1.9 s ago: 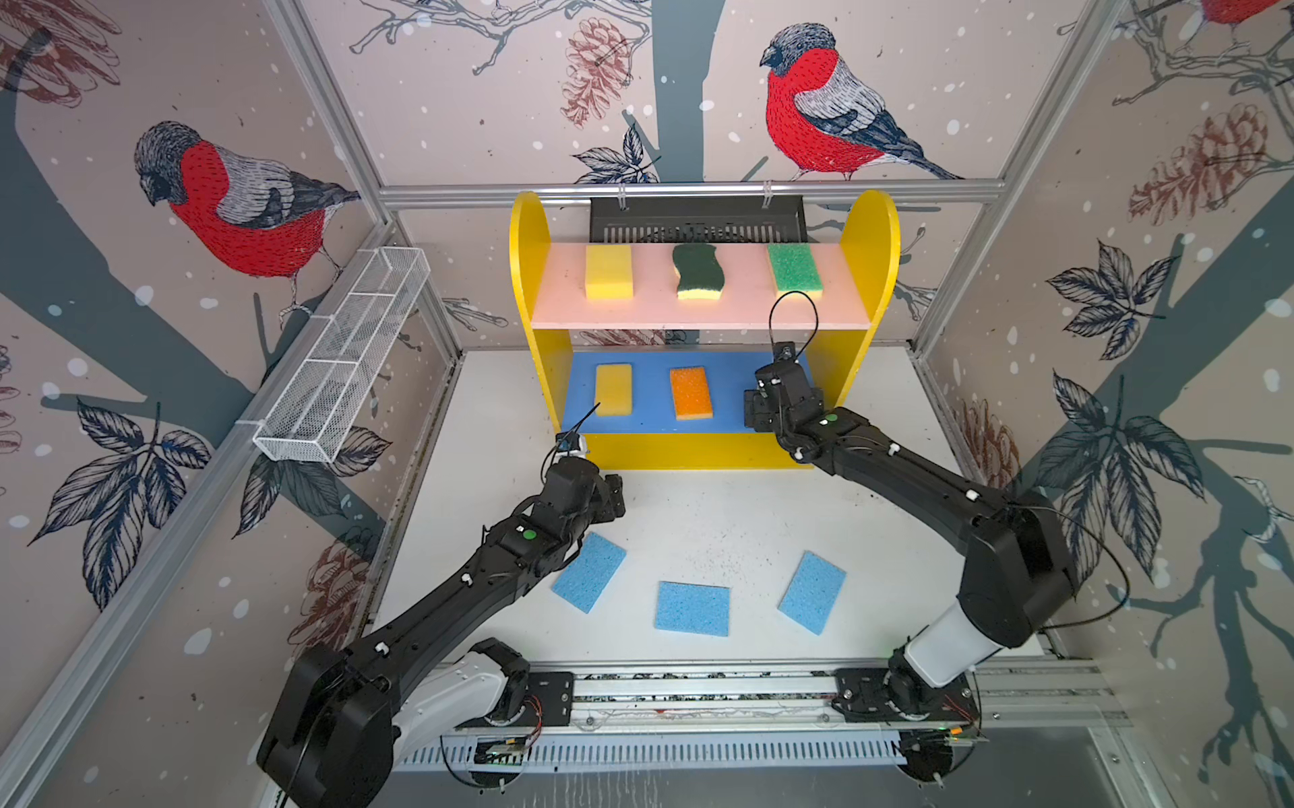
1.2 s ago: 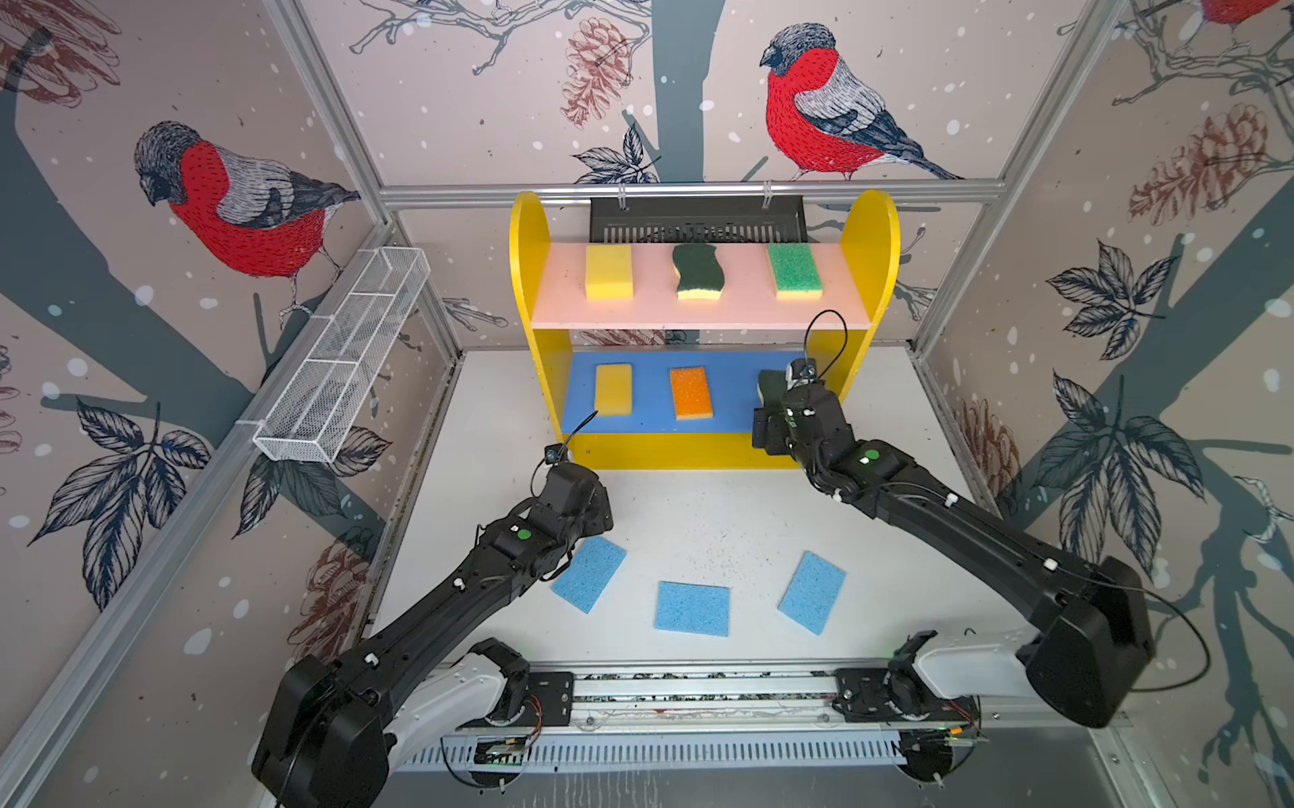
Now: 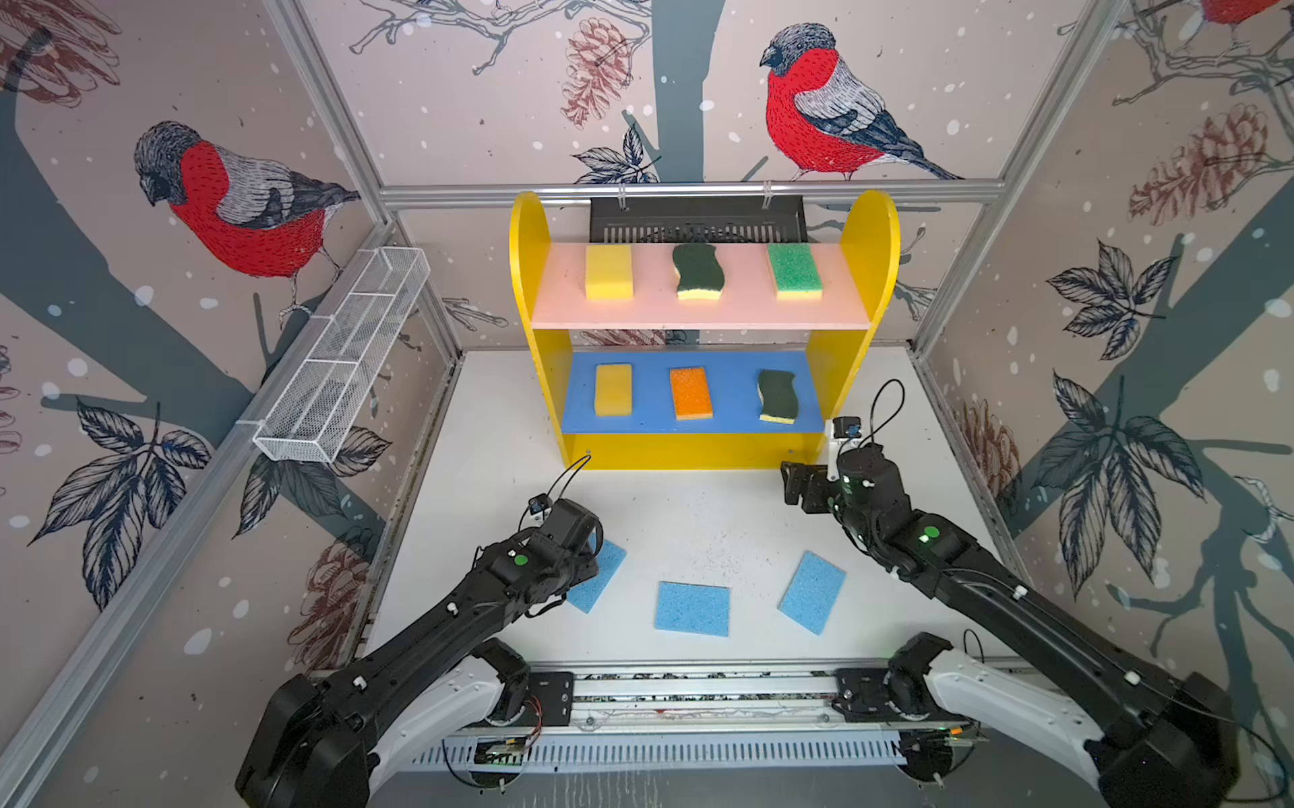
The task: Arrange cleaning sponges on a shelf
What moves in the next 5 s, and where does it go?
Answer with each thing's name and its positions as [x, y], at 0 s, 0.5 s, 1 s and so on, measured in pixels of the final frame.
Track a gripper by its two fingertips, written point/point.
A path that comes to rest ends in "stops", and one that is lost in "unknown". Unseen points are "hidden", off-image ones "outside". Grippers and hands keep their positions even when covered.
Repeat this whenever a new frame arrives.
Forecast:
blue sponge: [588, 572] [588, 572] [591, 571] [599, 567] [618, 557] [624, 552] [629, 548] stops
robot's left gripper: [565, 566]/[589, 555] [542, 565]/[543, 565] [540, 595]/[546, 588] [552, 594]/[560, 586] [584, 592]/[592, 585] [587, 586]/[622, 570] [611, 576]/[655, 565] [617, 571]/[665, 561] [615, 576]/[661, 566] [615, 575]/[658, 565] [613, 575]/[648, 568]

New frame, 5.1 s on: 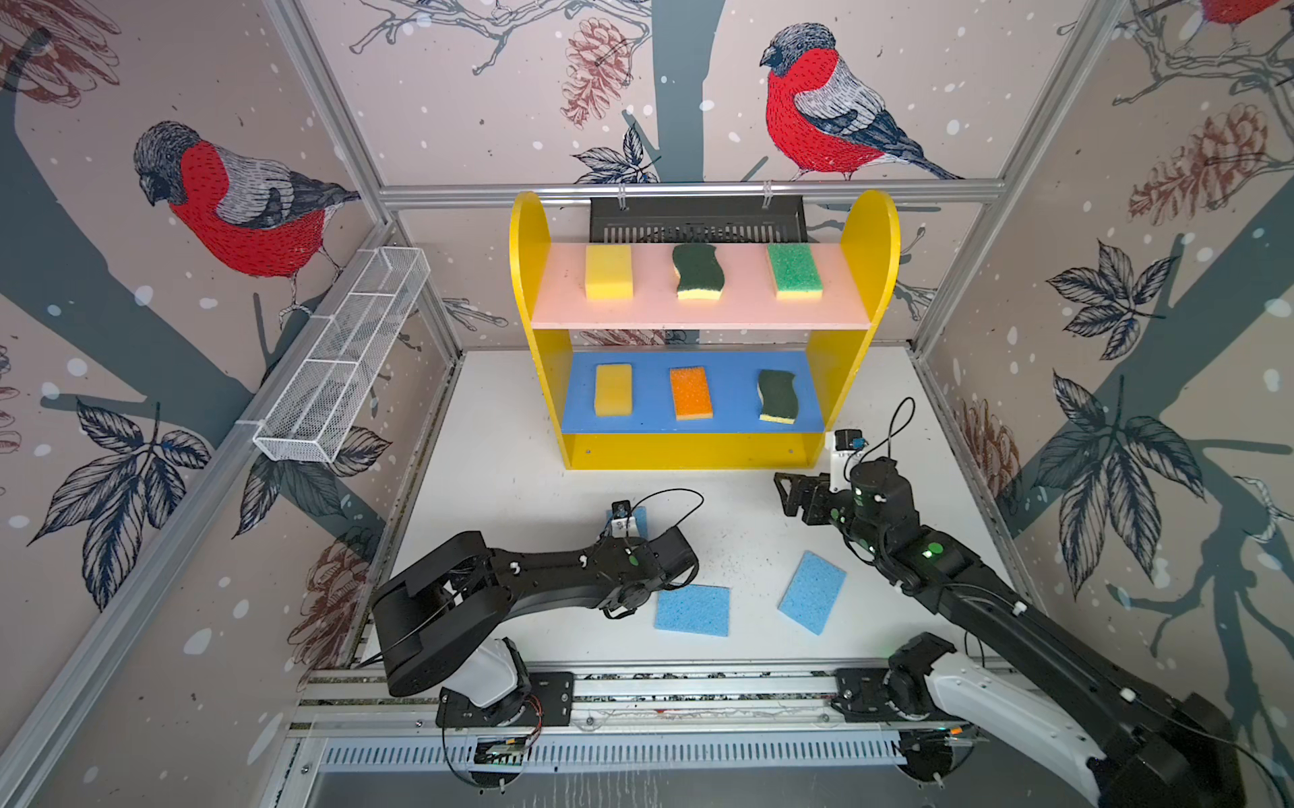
blue sponge: [631, 541] [617, 531] [603, 499] [601, 470] [601, 457] [601, 452] [601, 450] [601, 448] hidden hidden hidden
robot's left gripper: [611, 573]/[646, 566] [598, 556]/[632, 550] [591, 522]/[626, 519] [584, 497]/[618, 493] [586, 484]/[619, 480] [588, 479]/[620, 476] [591, 471]/[622, 467] [590, 461]/[621, 456] stops
robot's right gripper: [775, 476]/[818, 476] [774, 477]/[817, 478] [770, 477]/[812, 477] [764, 477]/[803, 476] [759, 481]/[798, 478] [758, 484]/[796, 481] [753, 487]/[791, 485] stops

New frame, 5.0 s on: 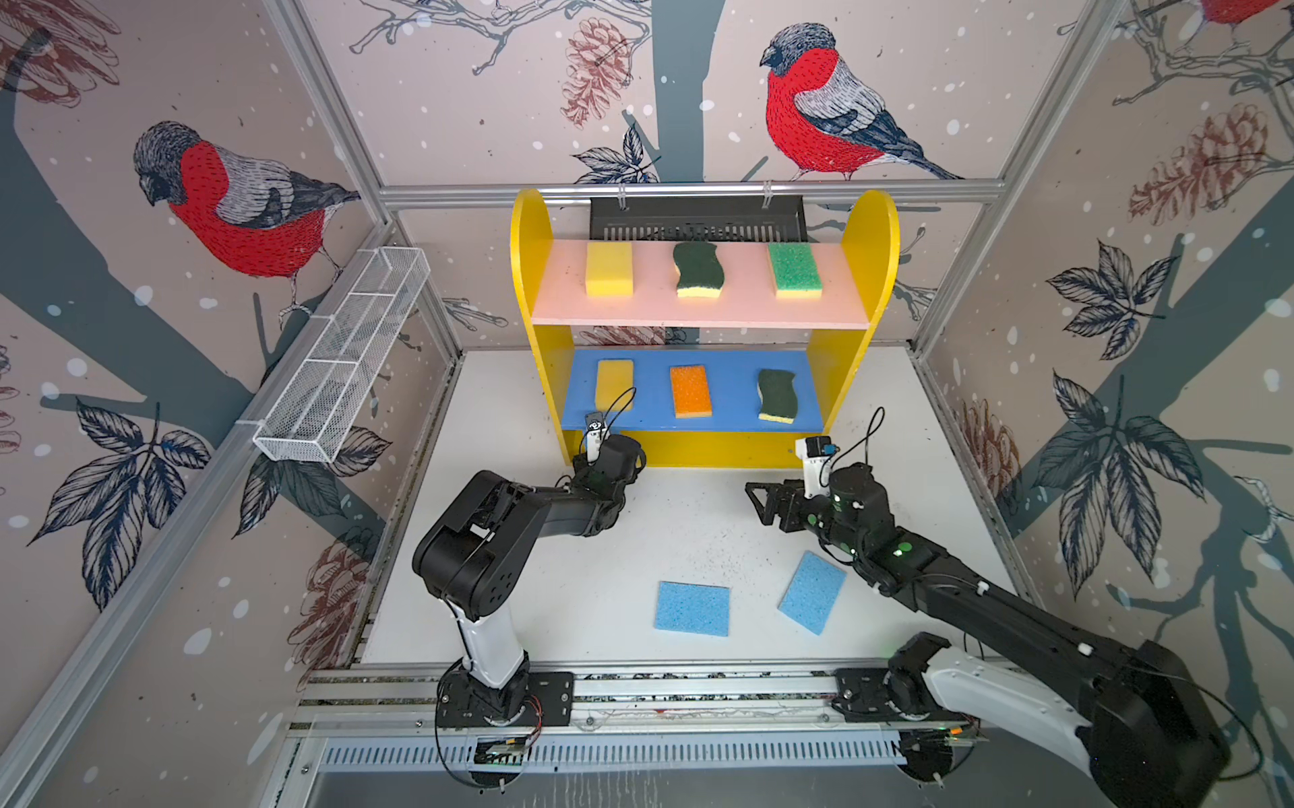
robot's left gripper: [589, 458]/[621, 452] [591, 465]/[623, 461] [592, 459]/[625, 455] [589, 458]/[624, 454] [589, 458]/[624, 454] [587, 458]/[622, 451] [581, 466]/[618, 459] [583, 466]/[622, 462] [586, 481]/[609, 477] [589, 509]/[591, 509] [587, 508]/[595, 503]

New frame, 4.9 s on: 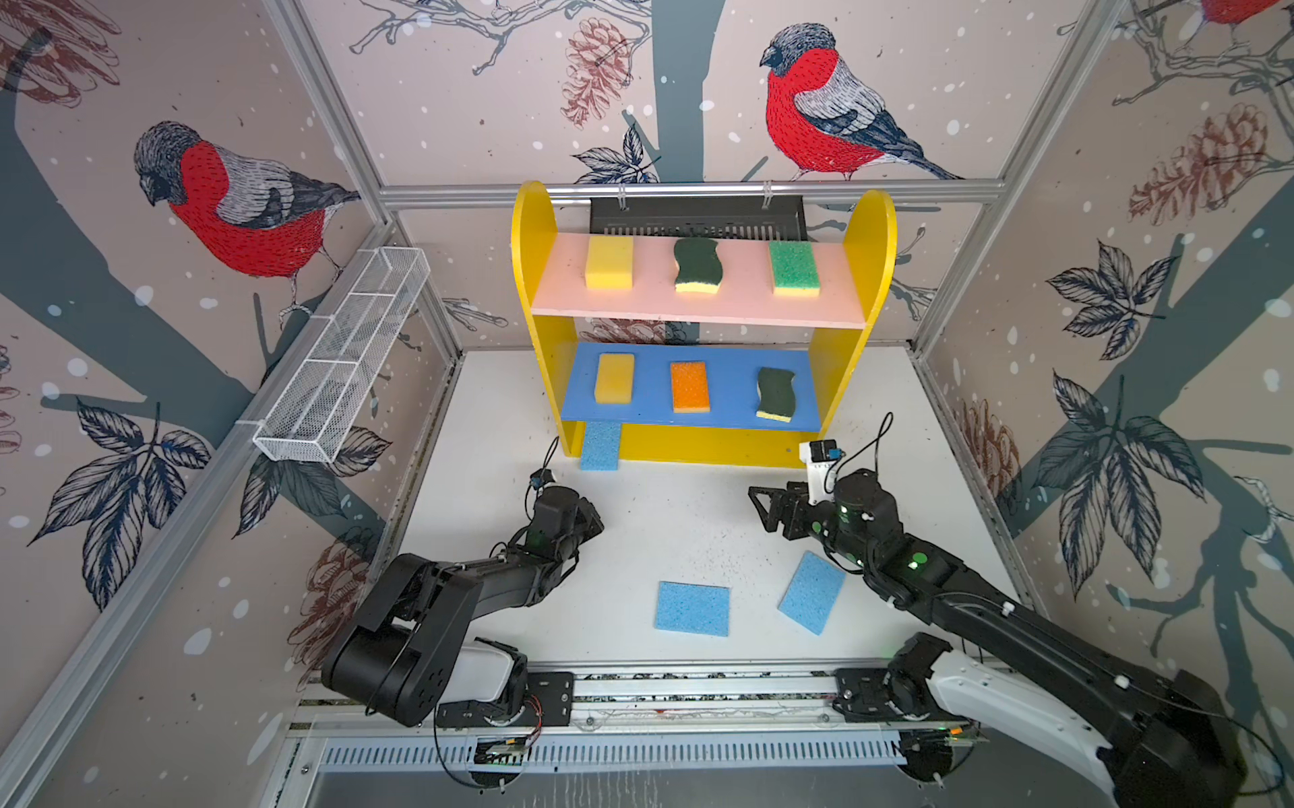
robot's left gripper: [588, 507]/[593, 505] [588, 503]/[596, 498] [590, 491]/[597, 486] [594, 474]/[599, 469] [597, 465]/[600, 461] [597, 458]/[600, 454] [598, 453]/[601, 450] [597, 456]/[600, 452] [599, 462]/[600, 460] [605, 456]/[606, 454] [607, 448]/[608, 447]

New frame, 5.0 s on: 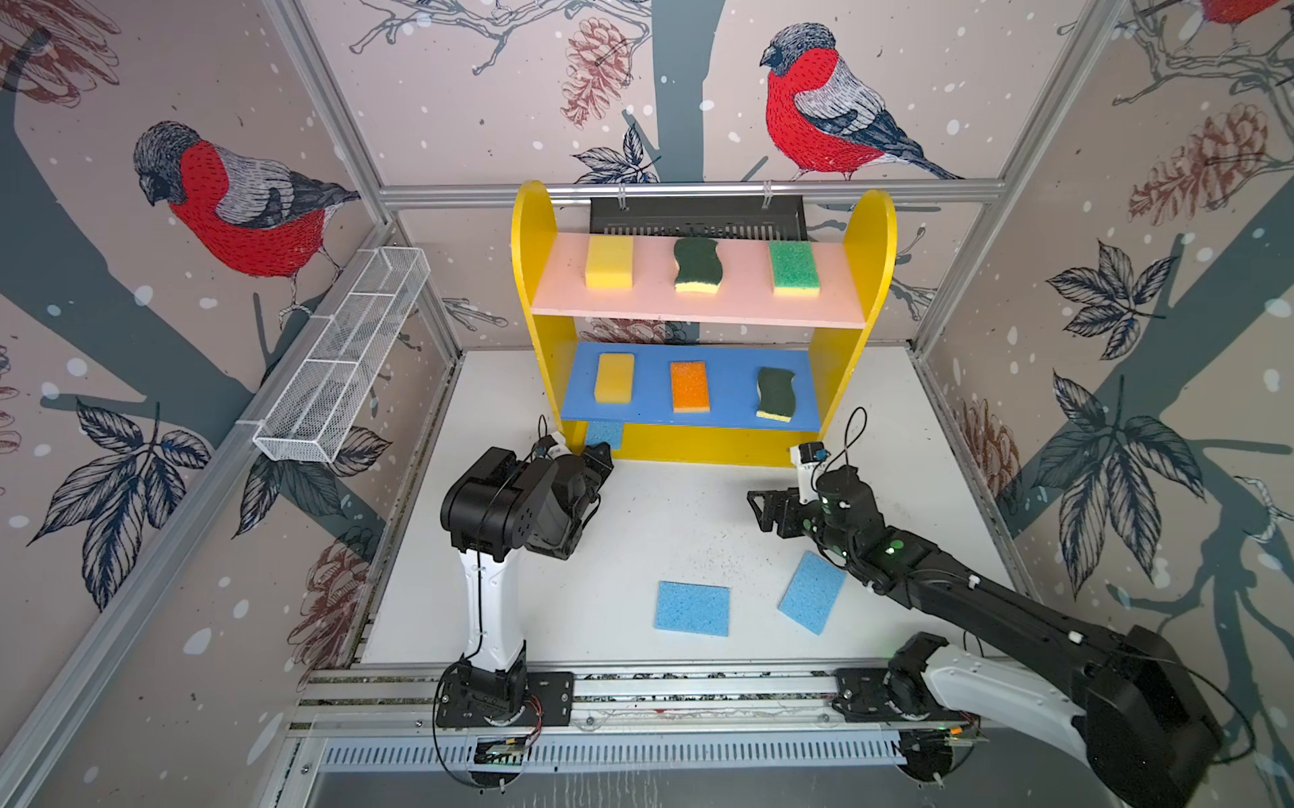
blue sponge: [692, 608] [692, 608] [692, 608] [692, 608] [692, 608] [692, 608] [692, 608] [692, 608] [673, 574] [657, 549] [664, 540]
robot's left gripper: [607, 448]/[608, 447] [607, 448]/[608, 446] [605, 475]/[612, 468] [614, 487]/[629, 484] [643, 527]/[663, 534] [646, 556]/[668, 568] [653, 582]/[674, 597] [659, 598]/[676, 609] [658, 572]/[661, 573] [626, 552]/[628, 551] [639, 555]/[646, 551]
robot's right gripper: [748, 495]/[786, 491] [749, 496]/[787, 492] [750, 494]/[787, 492] [761, 494]/[803, 495] [773, 501]/[817, 505] [783, 498]/[828, 506] stops

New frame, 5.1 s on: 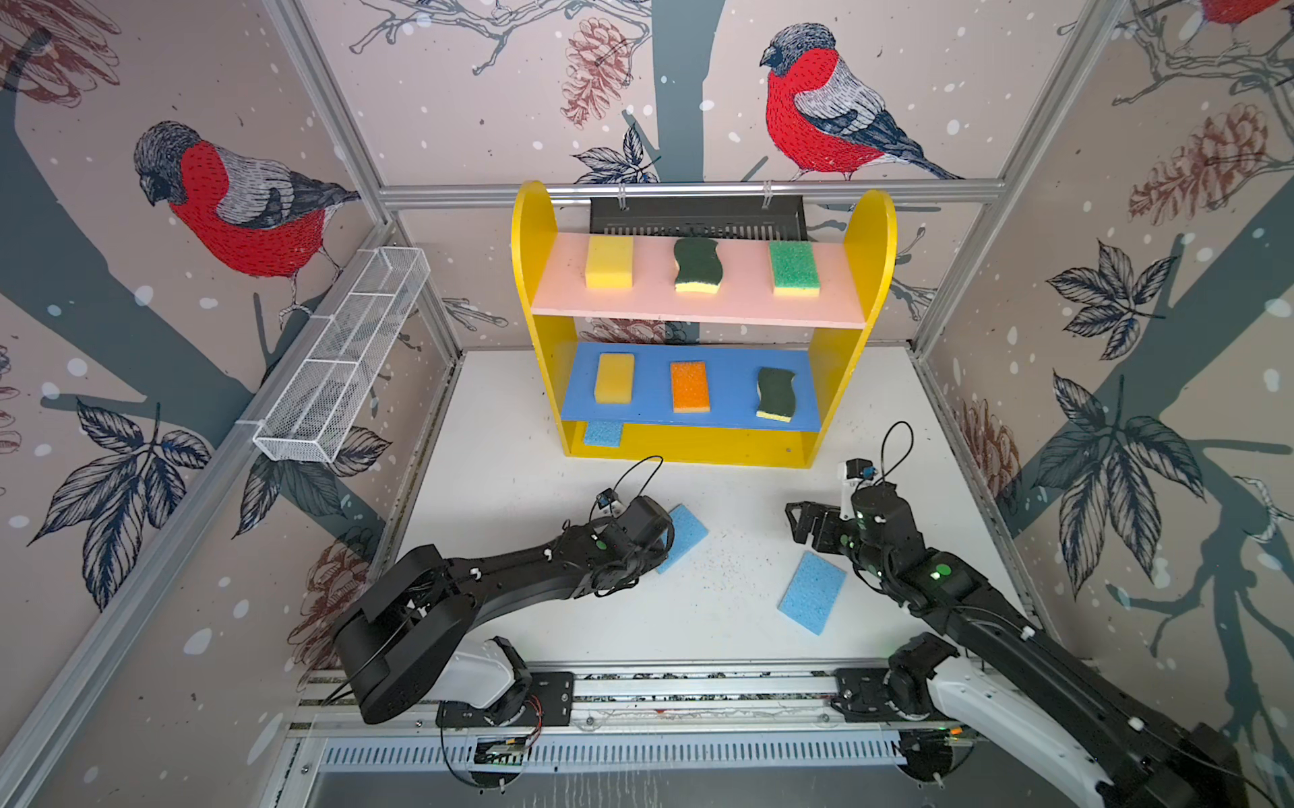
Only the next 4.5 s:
robot's left gripper: [645, 553]/[656, 547] [676, 552]/[689, 545] [679, 532]/[707, 537] [641, 545]/[672, 559] [632, 552]/[664, 569] [641, 555]/[673, 571] [662, 556]/[692, 576] [678, 560]/[706, 582] [650, 557]/[683, 577] [668, 546]/[699, 568]

